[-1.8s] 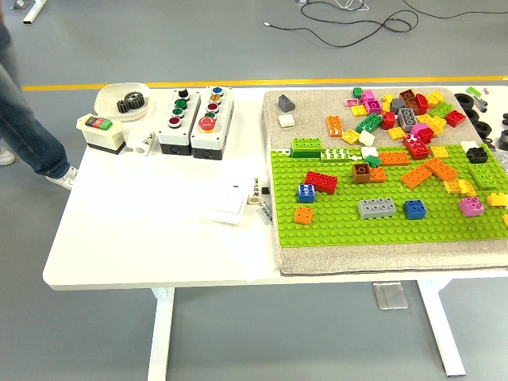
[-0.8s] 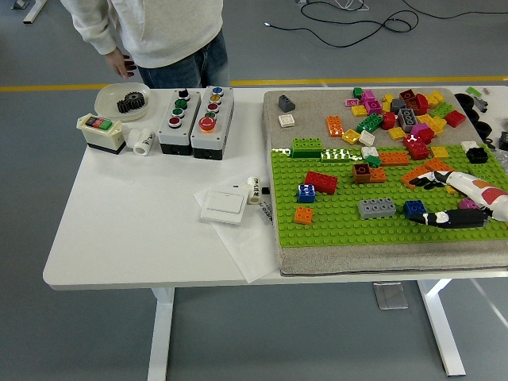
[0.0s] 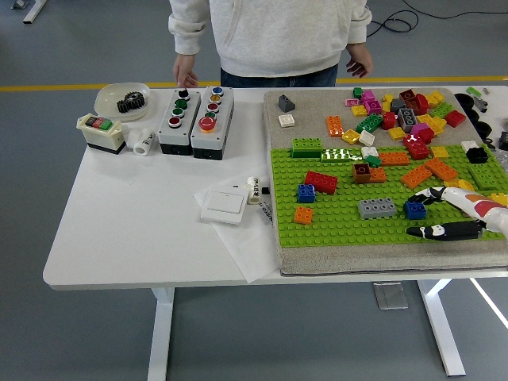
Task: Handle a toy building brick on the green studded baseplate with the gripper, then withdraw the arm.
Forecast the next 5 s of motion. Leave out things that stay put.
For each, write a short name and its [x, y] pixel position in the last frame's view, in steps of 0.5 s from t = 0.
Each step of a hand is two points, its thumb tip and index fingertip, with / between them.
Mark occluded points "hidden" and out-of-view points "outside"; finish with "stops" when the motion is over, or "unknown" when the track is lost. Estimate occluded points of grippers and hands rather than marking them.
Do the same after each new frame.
human hand on the left: [196, 79]/[182, 87] [234, 85]/[200, 88] [246, 90]/[210, 88] stops
human hand on the right: [347, 66]/[354, 75] [377, 82]/[406, 85] [381, 87]/[413, 87] stops

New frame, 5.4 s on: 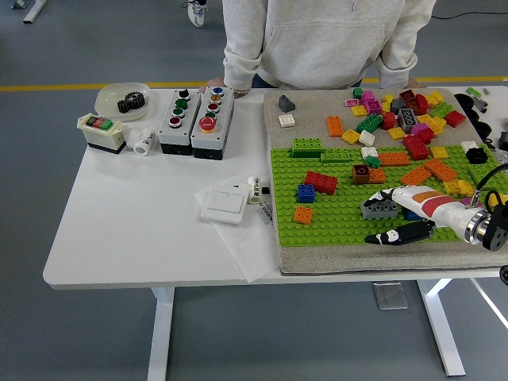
human hand on the left: [248, 91]/[211, 87] [248, 91]/[208, 88] [248, 91]/[206, 89] [248, 91]/[209, 88] [248, 91]/[208, 88] [248, 91]/[204, 89] [247, 91]/[204, 89] [235, 83]/[197, 83] [182, 43]/[171, 50] outside outside
human hand on the right: [381, 87]/[413, 87] [381, 87]/[413, 87] [381, 87]/[413, 87] [381, 87]/[413, 87] [386, 84]/[416, 85] [395, 86]/[411, 93] [358, 121]/[371, 142] [343, 119]/[360, 137] [315, 71]/[326, 79] [83, 31]/[84, 35] outside

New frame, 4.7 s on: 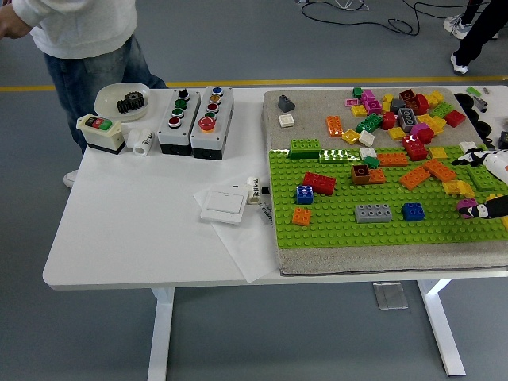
robot's right hand: [461, 189] [466, 175] [502, 141] outside outside outside outside outside outside outside outside

